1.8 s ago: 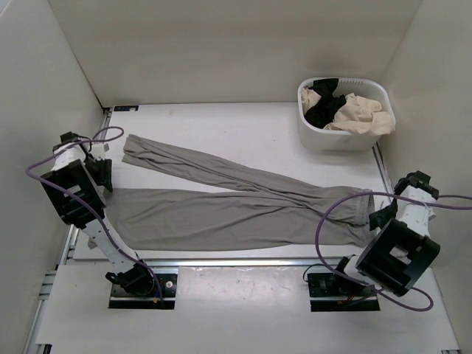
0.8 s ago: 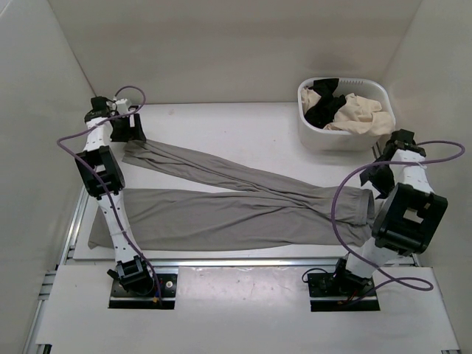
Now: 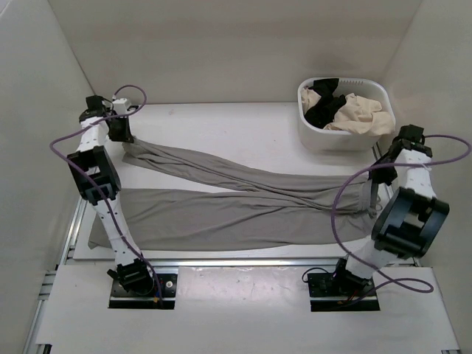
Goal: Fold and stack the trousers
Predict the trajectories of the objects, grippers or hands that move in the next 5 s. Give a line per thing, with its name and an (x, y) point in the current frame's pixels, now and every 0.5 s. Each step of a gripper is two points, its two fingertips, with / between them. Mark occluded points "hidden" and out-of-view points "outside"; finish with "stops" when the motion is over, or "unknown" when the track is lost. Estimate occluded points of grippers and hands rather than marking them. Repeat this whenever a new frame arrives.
gray trousers: (229, 204) (220, 212) (219, 213) (219, 213) (219, 213) (220, 211) (220, 210) (224, 209) stops
robot's left gripper: (133, 141)/(133, 141) (112, 195)/(112, 195) (107, 196)/(114, 194) (106, 196)/(113, 194) (111, 197)/(111, 197) (103, 177)/(103, 177) (103, 178)/(105, 178) (102, 186)/(109, 184) (96, 187)/(106, 185) (101, 190)/(101, 190) (105, 186)/(105, 186)
robot's right gripper: (371, 181)/(371, 181) (356, 210)/(356, 210) (351, 209)/(355, 214) (353, 208)/(357, 213) (356, 208)/(357, 210) (363, 191)/(367, 195) (359, 198)/(359, 198) (365, 177)/(365, 177) stops

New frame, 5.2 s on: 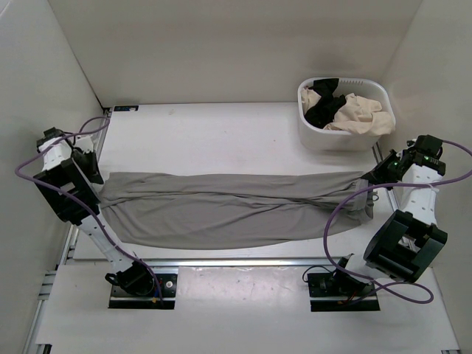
gray trousers: (224, 209) (224, 209) (224, 209) (228, 207) (218, 197) (221, 199) (221, 197) stops
robot's left gripper: (103, 182)/(103, 182) (97, 190)/(109, 187) (104, 195)/(104, 195) (98, 178)/(98, 178) (93, 176)/(93, 176) (91, 173)/(91, 173) (99, 174)/(104, 173) (98, 211)/(109, 210) (101, 227)/(113, 225) (96, 218)/(111, 214) (98, 217)/(98, 217)
robot's right gripper: (363, 177)/(363, 177) (363, 177)/(363, 177) (363, 177)/(363, 177) (366, 167)/(366, 167) (364, 184)/(364, 184) (368, 175)/(368, 175) (350, 159)/(360, 168) (341, 209)/(350, 218) (343, 203)/(353, 212) (351, 205)/(354, 208) (363, 196)/(363, 196)

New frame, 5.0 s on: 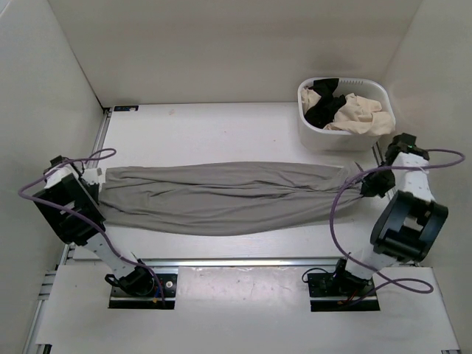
gray trousers: (224, 196) (234, 198) (244, 180) (236, 173) (237, 203) (238, 202) (240, 193) (236, 181) (237, 168) (237, 173) (236, 201)
robot's left gripper: (98, 217)/(98, 217) (83, 213)/(83, 213) (80, 184)/(80, 184) (82, 165)/(82, 165) (86, 226)/(86, 226) (75, 190)/(75, 190) (118, 200)/(118, 200) (119, 182)/(119, 182) (115, 136)/(115, 136) (81, 165)/(81, 165) (89, 224)/(89, 224)
robot's right gripper: (363, 196)/(363, 196) (365, 214)/(365, 214) (372, 177)/(372, 177) (371, 174)/(371, 174) (360, 236)/(360, 236) (365, 208)/(365, 208) (330, 208)/(330, 208) (336, 181)/(336, 181) (353, 158)/(353, 158) (365, 207)/(365, 207) (355, 242)/(355, 242)

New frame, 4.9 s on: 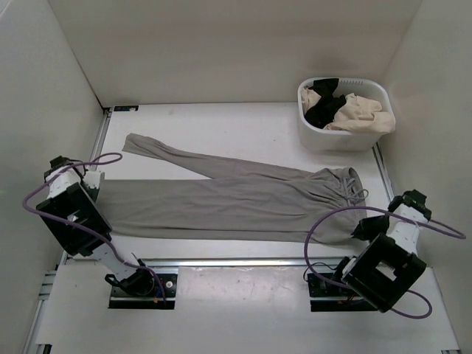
gray trousers: (237, 200) (233, 206) (231, 211) (231, 211) (231, 211) (231, 211) (228, 214) (226, 215) stops
robot's left gripper: (90, 221)/(90, 221) (78, 226)/(78, 226) (77, 233)/(86, 233) (91, 164)/(104, 167) (127, 146)/(139, 146) (137, 145)/(137, 145) (127, 172)/(127, 172) (111, 191)/(116, 191) (98, 162)/(109, 162) (116, 182)/(127, 184) (117, 176)/(117, 176)
robot's right gripper: (354, 236)/(354, 236) (362, 245)/(362, 245) (367, 241)/(374, 261) (365, 184)/(378, 198) (347, 175)/(360, 187) (344, 177)/(356, 189) (346, 178)/(346, 178) (347, 194)/(347, 194) (352, 188)/(354, 189) (351, 189)/(353, 191) (351, 183)/(351, 183)

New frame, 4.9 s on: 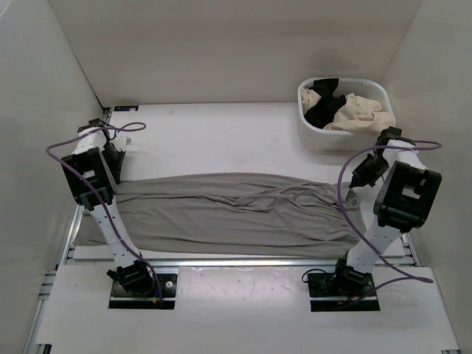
gray trousers: (225, 217) (220, 213) stops
robot's left gripper: (118, 182)/(118, 182) (102, 153)/(102, 153) (114, 190)/(115, 190) (90, 196)/(99, 193) (87, 200)/(99, 197) (93, 189)/(102, 187) (99, 186)/(99, 186) (76, 168)/(76, 168) (97, 186)/(108, 184) (95, 191)/(107, 189) (93, 192)/(102, 191)
robot's right gripper: (351, 187)/(351, 187) (357, 178)/(357, 178) (353, 193)/(353, 193) (351, 195)/(351, 195) (362, 188)/(362, 188) (361, 187)/(361, 187) (359, 186)/(359, 186) (365, 172)/(365, 172) (353, 174)/(353, 174) stops

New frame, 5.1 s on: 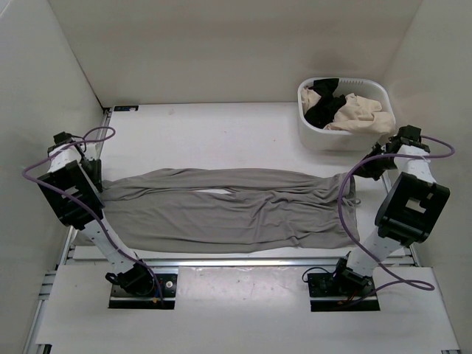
robot's left gripper: (92, 192)/(102, 191) (94, 196)/(102, 195) (90, 198)/(102, 197) (98, 200)/(101, 199) (89, 181)/(89, 181) (85, 207)/(85, 207) (90, 213)/(90, 213) (87, 209)/(87, 209) (72, 183)/(72, 183) (71, 196)/(71, 196) (69, 225)/(69, 225)
robot's right gripper: (351, 172)/(351, 172) (350, 172)/(350, 172) (350, 171)/(350, 171) (350, 172)/(350, 172) (355, 163)/(355, 163) (348, 207)/(348, 207) (354, 195)/(359, 202) (341, 187)/(341, 187) (366, 171)/(366, 171) (375, 193)/(375, 193) (375, 219)/(375, 219)

